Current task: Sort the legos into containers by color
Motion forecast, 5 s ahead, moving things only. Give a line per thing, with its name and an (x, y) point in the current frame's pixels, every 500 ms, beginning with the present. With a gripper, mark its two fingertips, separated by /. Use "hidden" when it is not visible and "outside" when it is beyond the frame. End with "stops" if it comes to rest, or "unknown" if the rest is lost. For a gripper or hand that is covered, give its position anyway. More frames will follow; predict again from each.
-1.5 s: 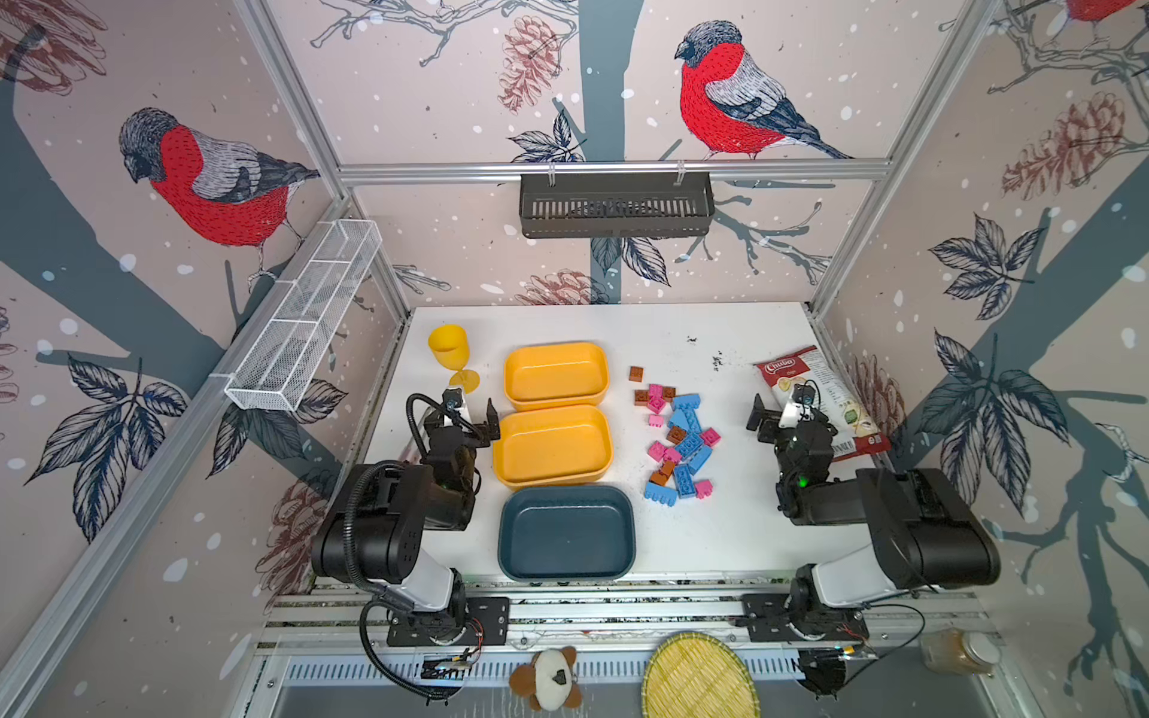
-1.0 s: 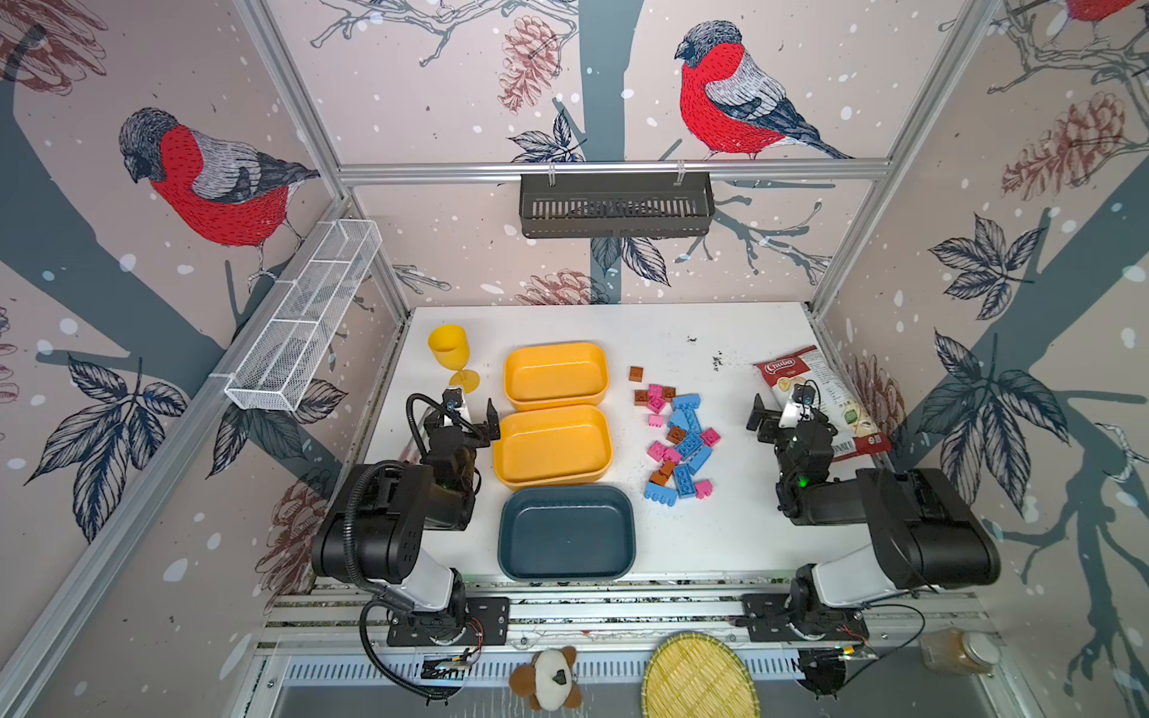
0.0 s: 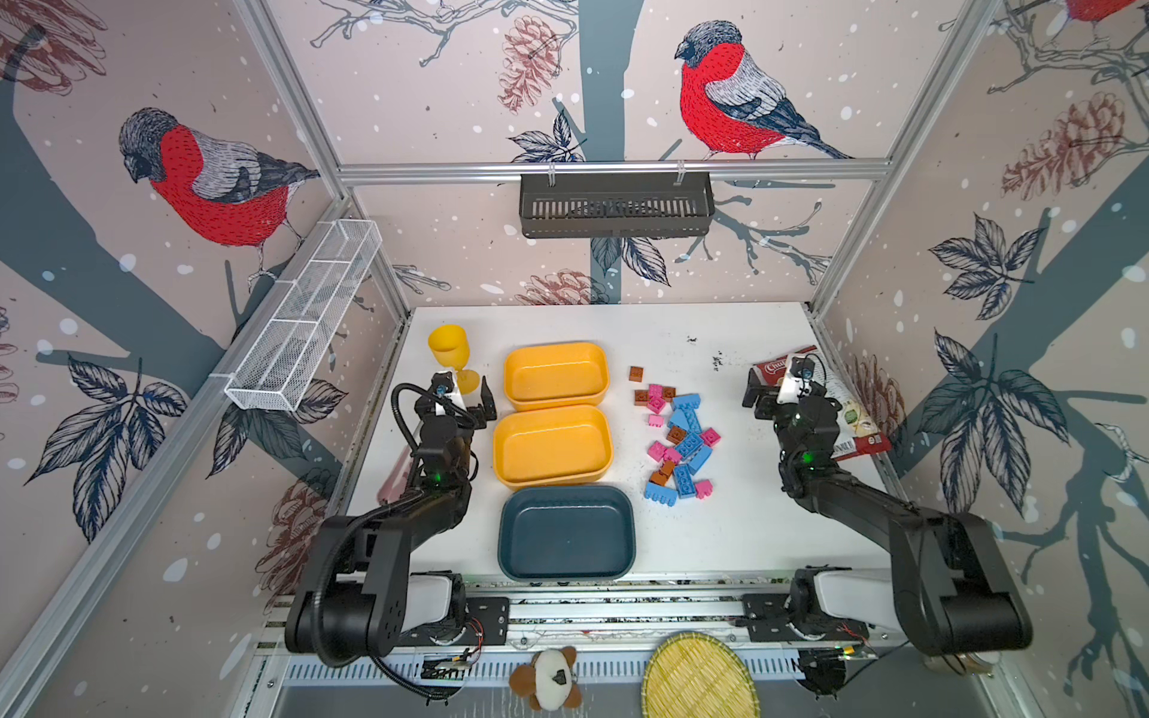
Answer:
brown square lego: (636, 373) (636, 373) (636, 373) hidden hidden hidden hidden (573, 372) stops
robot's left gripper: (436, 385)/(483, 380) (463, 358)/(503, 349) (501, 381)/(532, 370) (507, 391)/(537, 379) (508, 394)/(538, 382) (500, 394)/(531, 381) (493, 397)/(525, 384) (492, 401)/(525, 388) stops
robot's right gripper: (752, 372)/(799, 376) (696, 349)/(738, 351) (634, 355)/(672, 362) (627, 365)/(654, 371) (631, 371)/(645, 373) (620, 347)/(633, 348) (568, 364)/(581, 362) (579, 357)/(612, 351) (624, 390)/(657, 388) (624, 398)/(652, 398) (623, 398)/(648, 397)

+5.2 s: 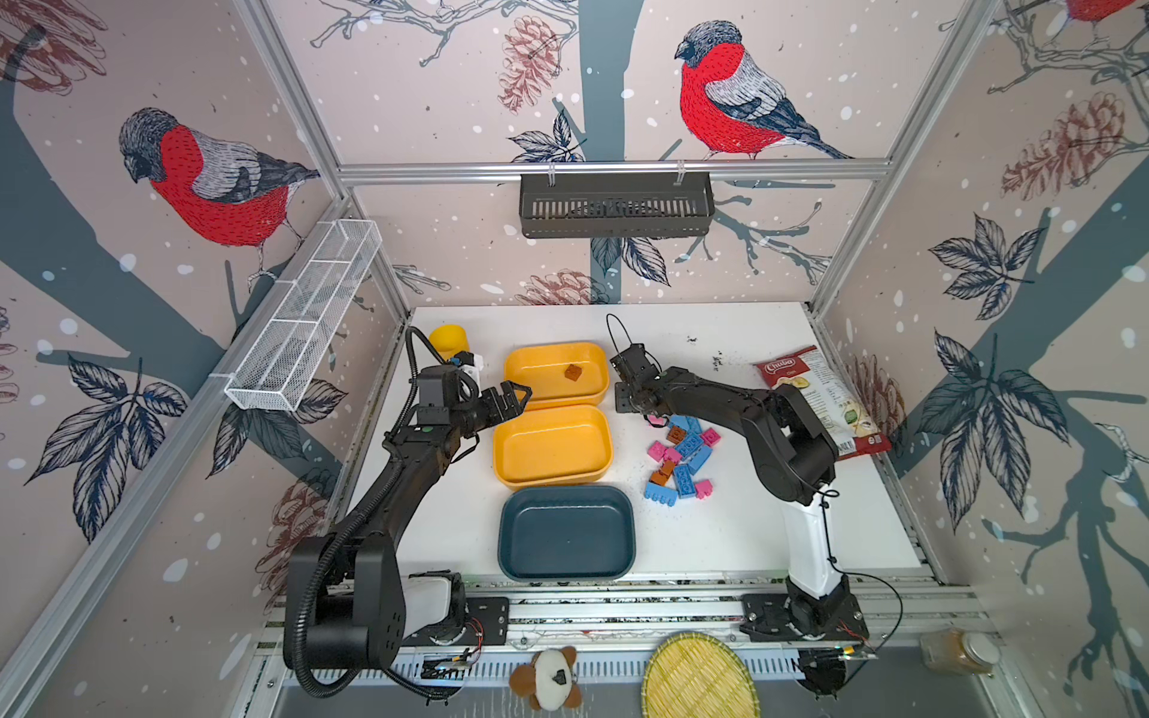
robot's right gripper: (621, 398)/(645, 397) (624, 399)/(642, 398) (618, 366)/(631, 366) (558, 365)/(571, 362) (550, 366)/(576, 359) (610, 388)/(646, 383) (635, 416)/(671, 420) (637, 421)/(661, 423) (647, 416)/(660, 418) (596, 403)/(610, 401) (540, 444)/(553, 438)

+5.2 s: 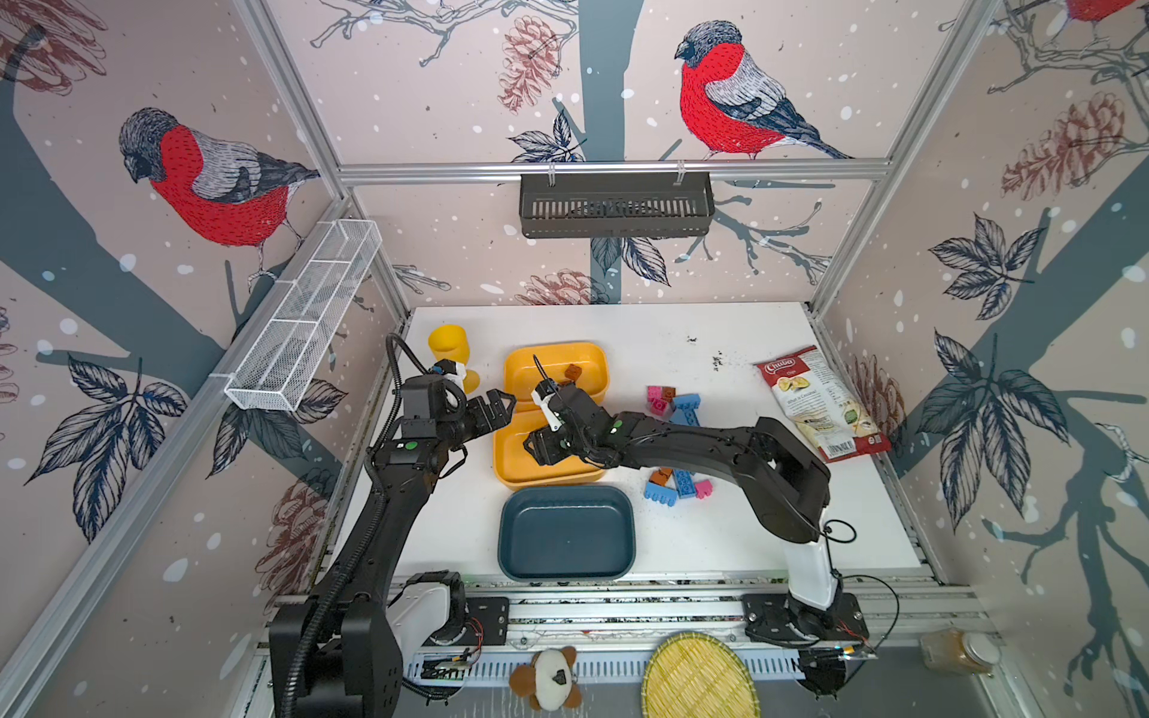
pink lego: (657, 404) hidden hidden hidden hidden hidden hidden hidden (562, 451) stops
robot's right gripper: (525, 444)/(548, 433) (582, 412)/(613, 405) (632, 401)/(667, 407) (639, 405)/(666, 411) (646, 406)/(665, 410) (652, 402)/(664, 404) (592, 409)/(606, 406) (551, 436)/(570, 429) (590, 396)/(620, 392) (628, 396)/(661, 397) (634, 404)/(667, 406)

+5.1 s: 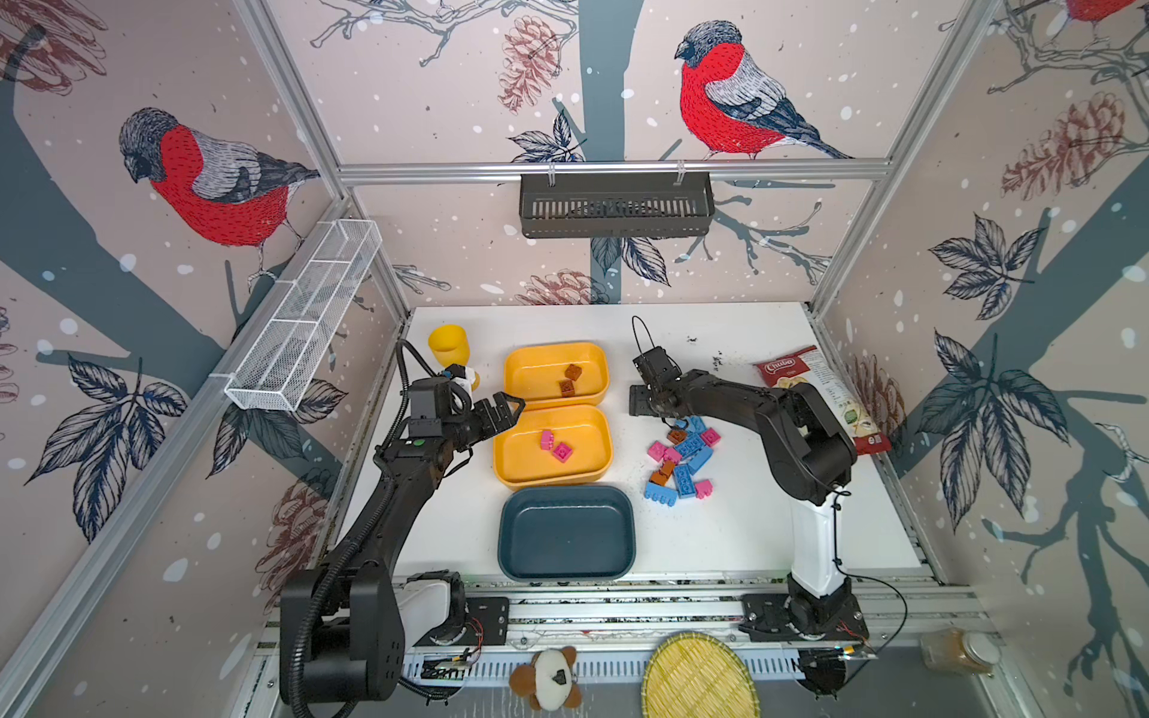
robot's left gripper: (493, 418)/(523, 403) (493, 418)/(523, 403) (492, 414)/(523, 399) (485, 410)/(518, 396) (489, 418)/(521, 403) (508, 415)/(537, 401) (518, 414)/(547, 399) (519, 414)/(547, 400) (517, 408)/(546, 393) (499, 410)/(530, 395) (501, 417)/(531, 401)
robot's right gripper: (634, 403)/(665, 405) (638, 391)/(660, 393) (632, 385)/(645, 385) (570, 413)/(583, 408) (562, 413)/(588, 403) (637, 382)/(669, 376) (660, 380)/(687, 370) (658, 388)/(676, 379) (642, 378)/(652, 371) (571, 374)/(580, 366) (583, 369)/(605, 355)

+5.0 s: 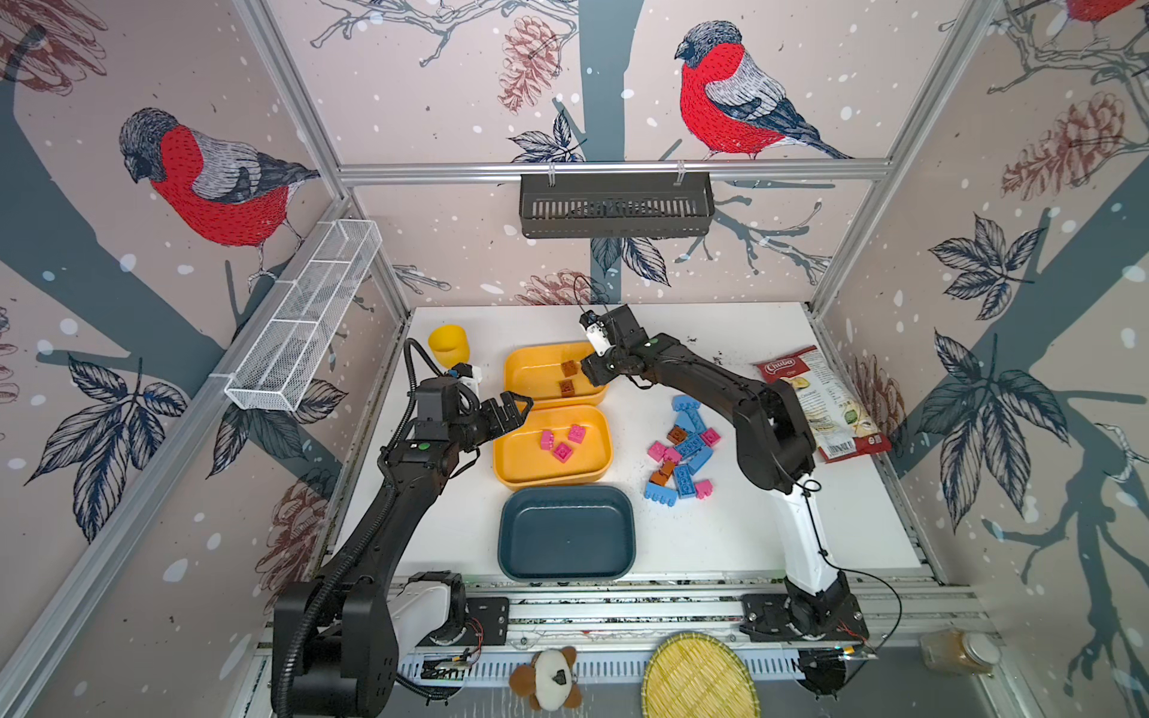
long blue lego: (686, 400) (686, 400) (686, 400) (684, 400) (680, 400) hidden (646, 386) (580, 481) (551, 528) stops
robot's left gripper: (501, 417)/(531, 401) (524, 413)/(553, 400) (528, 410)/(557, 397) (529, 409)/(558, 396) (528, 408)/(558, 396) (528, 409)/(557, 397) (517, 403)/(547, 390) (505, 406)/(536, 393) (505, 411)/(536, 397) stops
robot's right gripper: (583, 369)/(605, 355) (651, 386)/(683, 377) (671, 392)/(704, 405) (669, 390)/(691, 406) (668, 387)/(685, 399) (674, 391)/(682, 395) (639, 390)/(649, 389) (575, 489)/(581, 480) (560, 484)/(576, 460) (638, 418)/(666, 409) (669, 415)/(694, 413)

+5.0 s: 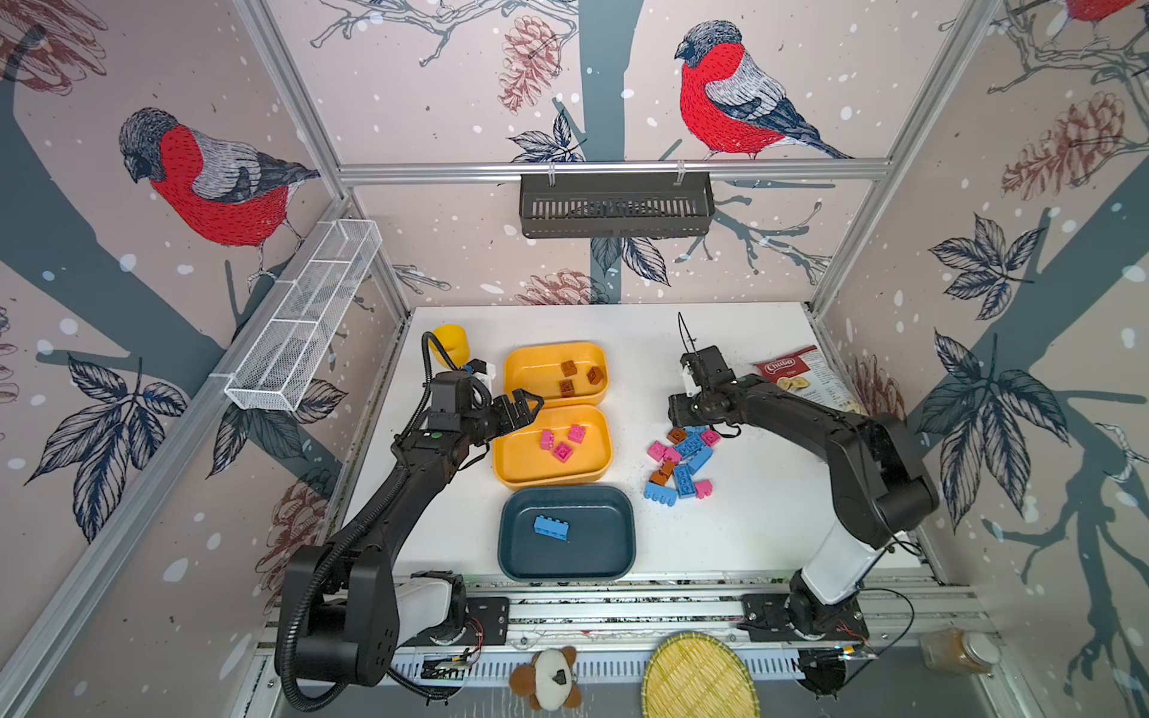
small blue lego: hidden hidden hidden hidden (673, 418) (668, 415) (666, 415) (666, 413) hidden hidden (573, 513)
robot's right gripper: (669, 415)/(694, 413) (672, 417)/(691, 414) (672, 422)/(691, 418) (673, 420)/(688, 417) (658, 407)/(675, 405) (664, 405)/(688, 393) (661, 413)/(677, 395) (660, 415)/(670, 402) (653, 399)/(662, 387) (601, 451)/(606, 432) (572, 525)/(573, 503)

